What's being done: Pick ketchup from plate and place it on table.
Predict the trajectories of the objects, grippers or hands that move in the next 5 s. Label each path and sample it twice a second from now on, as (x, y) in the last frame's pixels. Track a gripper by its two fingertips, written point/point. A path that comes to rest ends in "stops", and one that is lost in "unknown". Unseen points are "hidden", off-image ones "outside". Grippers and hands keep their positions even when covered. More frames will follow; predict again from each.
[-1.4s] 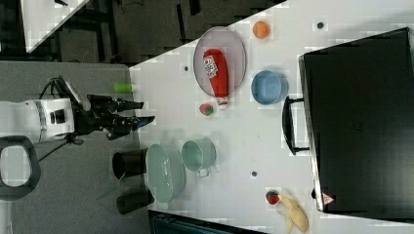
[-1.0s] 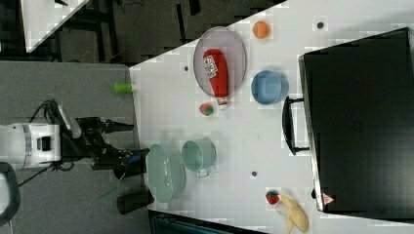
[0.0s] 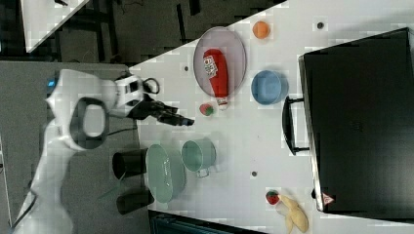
red ketchup bottle: (217, 76) (217, 76) (217, 76) (216, 75) (216, 74) (212, 73) (192, 72) (186, 81) (196, 101) (235, 135) (241, 138)
black robot gripper: (178, 109)/(194, 122) (194, 98)/(208, 107) (209, 87)/(221, 91) (217, 80)/(227, 82) (219, 75)/(228, 76) (217, 72)/(225, 72) (198, 70)/(206, 71) (193, 81)/(200, 82) (203, 104)/(211, 103) (235, 134)/(244, 136) (219, 125)/(231, 132)

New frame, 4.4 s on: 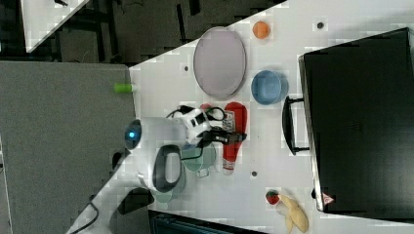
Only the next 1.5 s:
red ketchup bottle: (234, 134) (240, 137) (247, 141) (253, 145)
black robot gripper: (239, 136)/(246, 136) (222, 127)/(233, 133) (205, 118)/(220, 129) (188, 109)/(208, 126)

